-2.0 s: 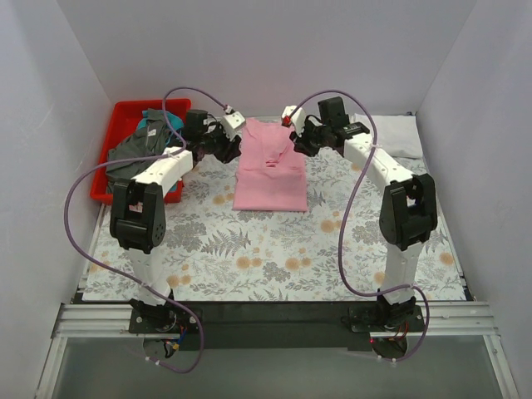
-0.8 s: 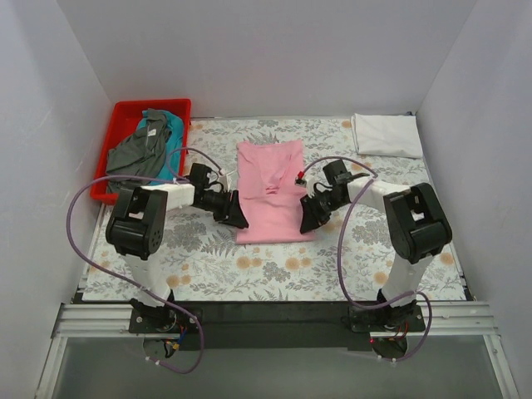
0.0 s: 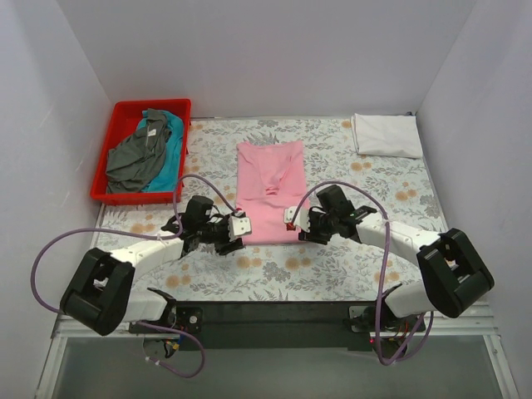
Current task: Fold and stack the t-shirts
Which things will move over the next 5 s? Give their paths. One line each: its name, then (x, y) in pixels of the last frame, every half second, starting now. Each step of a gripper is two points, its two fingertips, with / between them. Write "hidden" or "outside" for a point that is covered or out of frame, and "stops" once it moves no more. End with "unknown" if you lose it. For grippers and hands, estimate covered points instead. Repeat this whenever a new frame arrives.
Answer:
pink t-shirt: (273, 194) (273, 194) (272, 187) (273, 185) (278, 228) (279, 228) (276, 239) (272, 259) (271, 266) stops
robot's left gripper: (242, 234)/(244, 247) (242, 235)/(243, 247) (242, 238)/(242, 240) (249, 205)/(249, 207) (239, 258)/(239, 260) (247, 204)/(247, 206) (246, 212)/(246, 213) (243, 223)/(245, 233) (272, 232)/(271, 244) (275, 242)/(274, 251) (272, 251)/(271, 253)
robot's right gripper: (307, 239)/(308, 226) (307, 243)/(306, 233) (306, 238)/(306, 238) (308, 212)/(308, 212) (316, 259)/(316, 259) (313, 214)/(313, 214) (306, 218)/(306, 218) (304, 243)/(305, 234) (287, 217)/(287, 217) (285, 222)/(285, 222) (277, 233)/(277, 233)

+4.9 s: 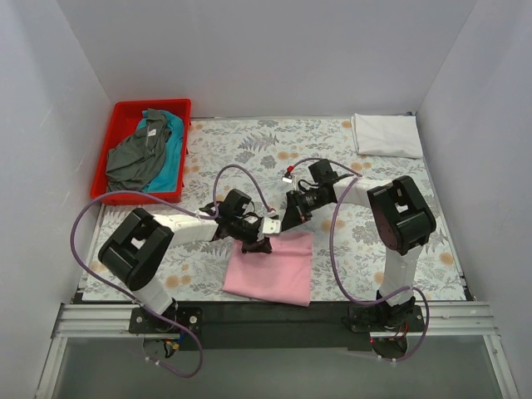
pink t-shirt: (271, 268) (270, 268) (270, 265) (271, 260) (271, 259) (270, 259) (270, 259) (270, 259) (269, 255) (267, 250) (268, 239)
robot's left gripper: (272, 251)/(272, 253) (273, 248)/(273, 250) (273, 238)/(273, 240) (276, 226)/(276, 228) (271, 222)/(271, 234) (261, 214)/(264, 228) (238, 208)/(246, 217) (235, 219)/(243, 225) (237, 223)/(241, 226) (233, 214)/(234, 215) (232, 209)/(233, 209)
robot's right gripper: (279, 230)/(279, 230) (273, 243)/(273, 243) (273, 245)/(273, 245) (273, 245)/(273, 245) (273, 244)/(273, 244) (273, 213)/(275, 210) (300, 222)/(304, 214) (305, 233)/(308, 225) (308, 233)/(309, 231) (308, 225)/(308, 225) (307, 213)/(307, 213)

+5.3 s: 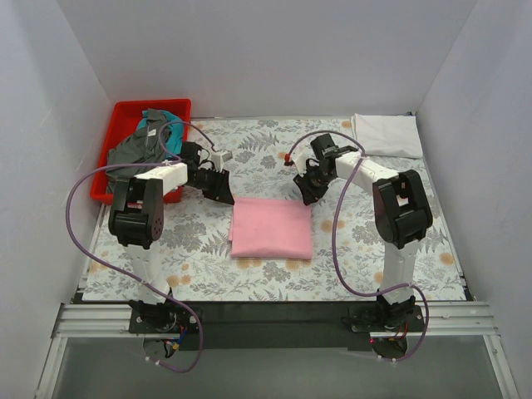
robot's left gripper: (231, 202)/(234, 203) (226, 208)/(231, 208) (231, 229)/(235, 227) (234, 234)/(239, 232) (235, 232)/(236, 232) (226, 231)/(227, 231) (236, 233)/(237, 232) (228, 220)/(232, 218) (258, 240)/(261, 239) (253, 246)/(257, 245) (286, 219)/(292, 234)
robot's right gripper: (305, 203)/(307, 200) (308, 204)/(312, 200) (301, 233)/(301, 233) (301, 235)/(301, 235) (300, 236)/(301, 236) (299, 236)/(299, 236) (298, 233)/(299, 233) (302, 218)/(307, 213) (290, 239)/(291, 238) (300, 248)/(302, 247) (320, 225)/(328, 224)

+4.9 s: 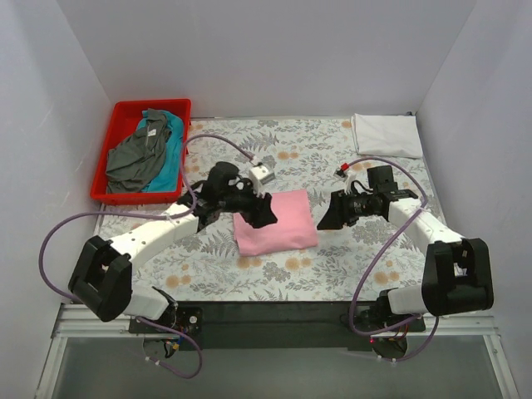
pink t-shirt: (275, 223) (274, 223) (274, 223) (274, 222) (274, 223) (293, 198) (320, 164) (344, 126) (353, 121) (361, 118) (368, 114)
robot's left gripper: (270, 210)/(278, 221) (305, 235)/(307, 251) (309, 244)/(309, 246) (311, 236)/(311, 238) (312, 235)/(313, 236) (293, 212)/(300, 229) (262, 219)/(277, 239) (259, 223)/(275, 242) stops
robot's right gripper: (316, 227)/(323, 224) (325, 223)/(334, 226) (320, 225)/(332, 233) (306, 219)/(316, 229) (296, 215)/(301, 221) (302, 195)/(302, 195) (341, 156)/(341, 156) (359, 116)/(359, 116) (368, 110)/(368, 110) (373, 102)/(373, 102) (380, 100)/(380, 100)

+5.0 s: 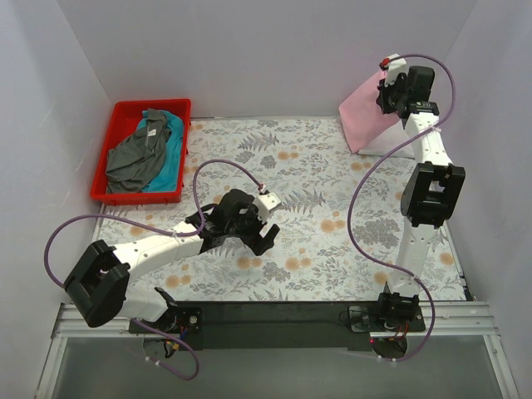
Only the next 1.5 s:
pink t-shirt: (368, 114) (378, 119) (383, 127) (387, 130)
robot's left gripper: (258, 225)/(274, 245) (258, 229)/(274, 249) (261, 229)/(278, 249) (256, 209)/(276, 221)
robot's right gripper: (379, 100)/(379, 100) (396, 106)/(396, 106) (403, 116)/(409, 113) (403, 110)/(423, 100)

